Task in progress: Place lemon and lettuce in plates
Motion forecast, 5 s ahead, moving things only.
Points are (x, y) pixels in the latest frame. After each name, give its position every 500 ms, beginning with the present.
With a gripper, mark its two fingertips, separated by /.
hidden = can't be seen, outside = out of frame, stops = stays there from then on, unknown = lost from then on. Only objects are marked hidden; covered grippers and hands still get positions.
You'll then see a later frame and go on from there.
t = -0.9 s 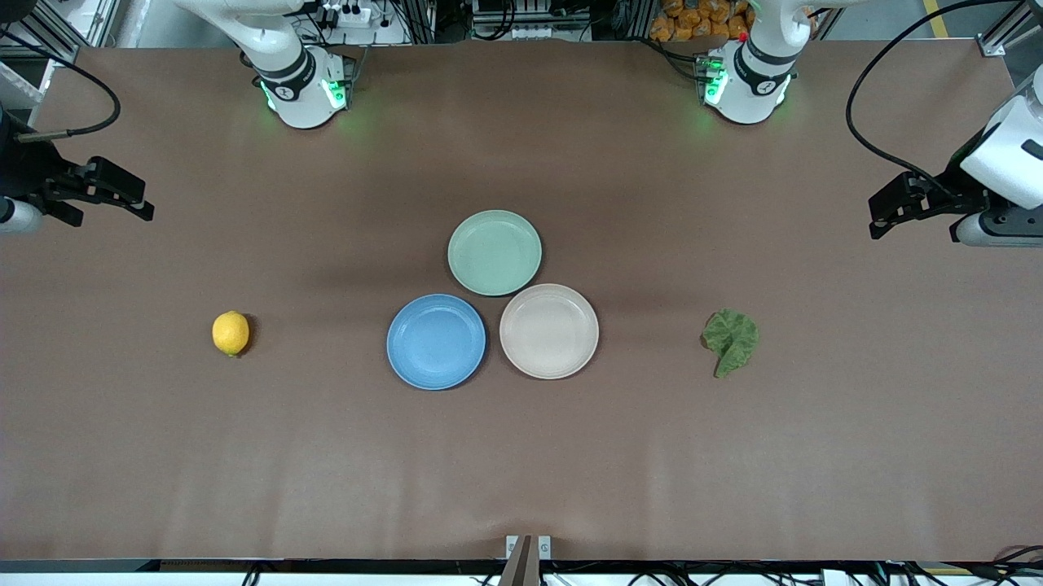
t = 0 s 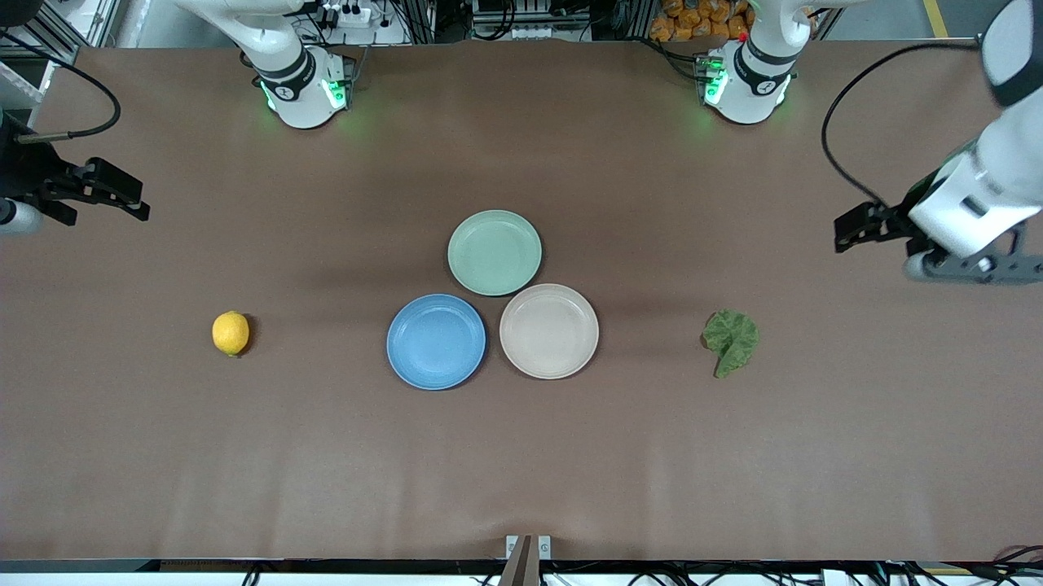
yellow lemon: (231, 334) (231, 334) (231, 334) (231, 334) (231, 334) (231, 334) (231, 334) (274, 330) (349, 333) (426, 337) (432, 343)
green lettuce leaf: (730, 340) (730, 340) (730, 340) (730, 340) (730, 340) (730, 340) (709, 343) (614, 332) (581, 330) (562, 330) (562, 330)
robot's left gripper: (840, 247)/(905, 250) (787, 298)/(842, 302) (739, 327)/(788, 330) (724, 342)/(768, 344) (723, 347)/(756, 348) (729, 350)/(736, 350) (710, 355)/(711, 355) (615, 343)/(616, 342) (572, 319)/(574, 318) (556, 330)/(588, 323) (641, 325)/(695, 318)
robot's right gripper: (79, 219)/(145, 214) (87, 238)/(150, 235) (115, 289)/(169, 291) (166, 329)/(212, 331) (186, 341)/(228, 339) (201, 341)/(242, 339) (216, 343)/(242, 341) (241, 341)/(271, 338) (363, 332)/(393, 331) (412, 345)/(440, 346) (410, 348)/(449, 348)

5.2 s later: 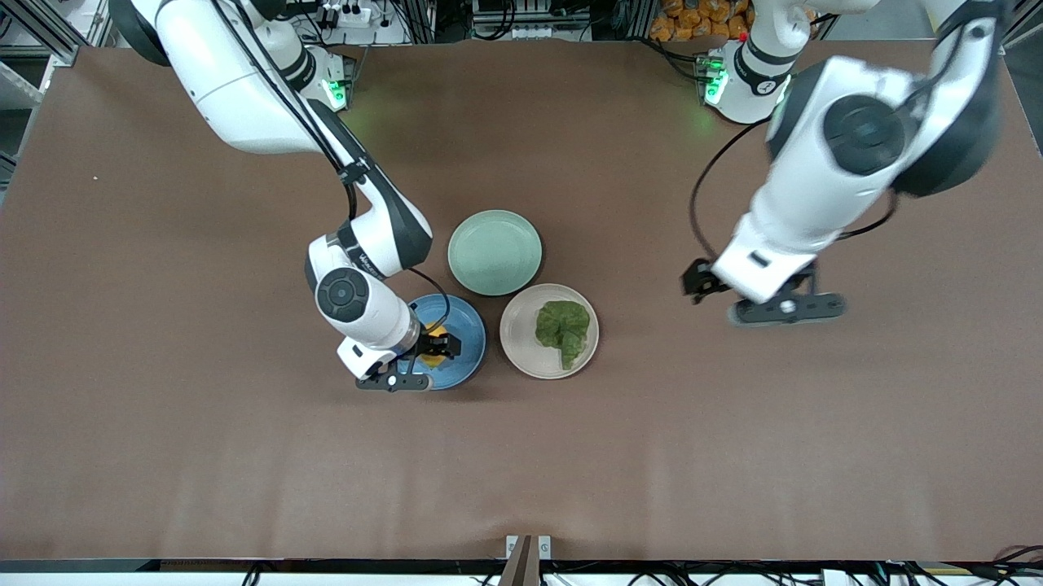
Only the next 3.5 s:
robot's left gripper: (701, 297)/(760, 293) (795, 259)/(860, 253) (842, 251)/(909, 242) (869, 237)/(938, 227) (869, 234)/(938, 224) (851, 227)/(920, 224) stops
robot's right gripper: (406, 355)/(449, 355) (306, 350)/(357, 350) (145, 280)/(209, 278) (100, 225)/(169, 223) (101, 235)/(169, 234) (113, 250)/(180, 249) stops

